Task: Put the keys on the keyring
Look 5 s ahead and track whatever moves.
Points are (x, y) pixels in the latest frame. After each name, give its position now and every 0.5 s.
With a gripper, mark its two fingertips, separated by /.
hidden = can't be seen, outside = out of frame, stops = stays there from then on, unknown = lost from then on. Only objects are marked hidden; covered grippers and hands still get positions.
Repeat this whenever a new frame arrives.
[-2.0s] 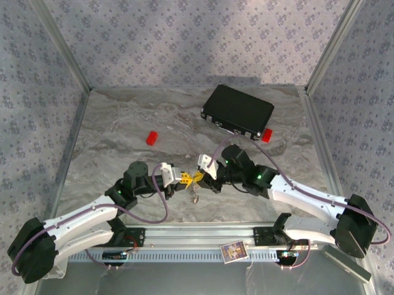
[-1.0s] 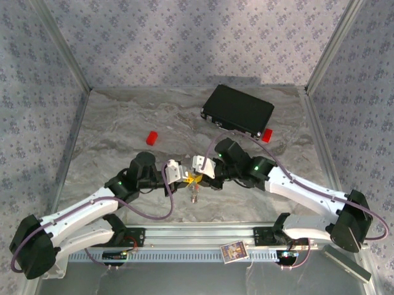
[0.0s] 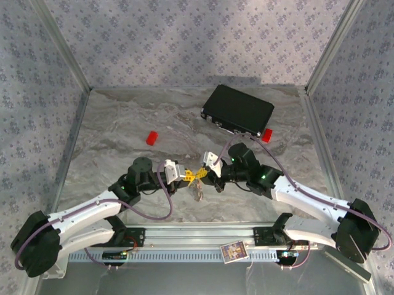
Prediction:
robot's right gripper: (197, 176)/(197, 176) (196, 176)/(196, 176) (199, 177)/(200, 170) (197, 177)/(197, 176) (197, 176)/(197, 175) (195, 178)/(195, 178) (194, 179)/(194, 177) (200, 182)/(202, 174) (198, 185)/(200, 176) (194, 185)/(197, 176) (195, 183)/(196, 180)

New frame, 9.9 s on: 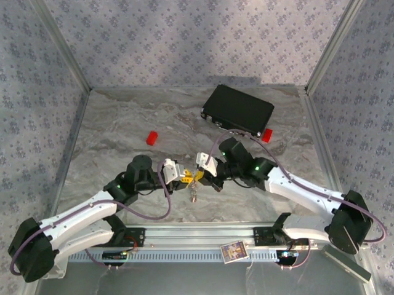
metal keyring plate with yellow handle: (193, 189) (194, 189) (193, 189) (192, 188) (192, 187) (195, 184) (198, 180) (183, 169) (159, 172) (178, 182) (183, 183)
robot's left gripper: (192, 176)/(192, 179) (193, 179)/(193, 179) (192, 177)/(192, 177) (192, 176)/(192, 176) (193, 176)/(193, 176) (192, 175)/(192, 175) (192, 168)/(194, 173) (155, 143)/(168, 152) (120, 144)/(133, 144) (125, 146)/(138, 145) (126, 147)/(141, 146)
robot's right gripper: (196, 179)/(196, 178) (196, 180)/(196, 179) (197, 185)/(198, 177) (195, 182)/(195, 179) (191, 185)/(192, 182) (196, 179)/(196, 179) (200, 171)/(200, 171) (186, 162)/(186, 162) (168, 161)/(168, 161) (204, 181)/(204, 180) (221, 187)/(220, 178)

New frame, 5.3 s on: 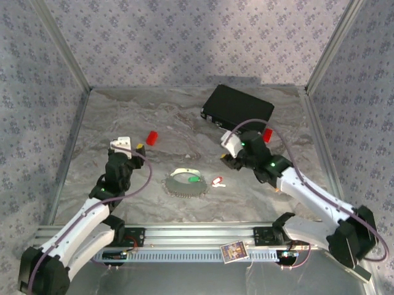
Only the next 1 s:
robot's left gripper: (120, 146)/(138, 145) (109, 147)/(126, 145) (113, 144)/(133, 142)
robot's right gripper: (223, 156)/(231, 147) (274, 153)/(286, 154) (266, 141)/(278, 141)

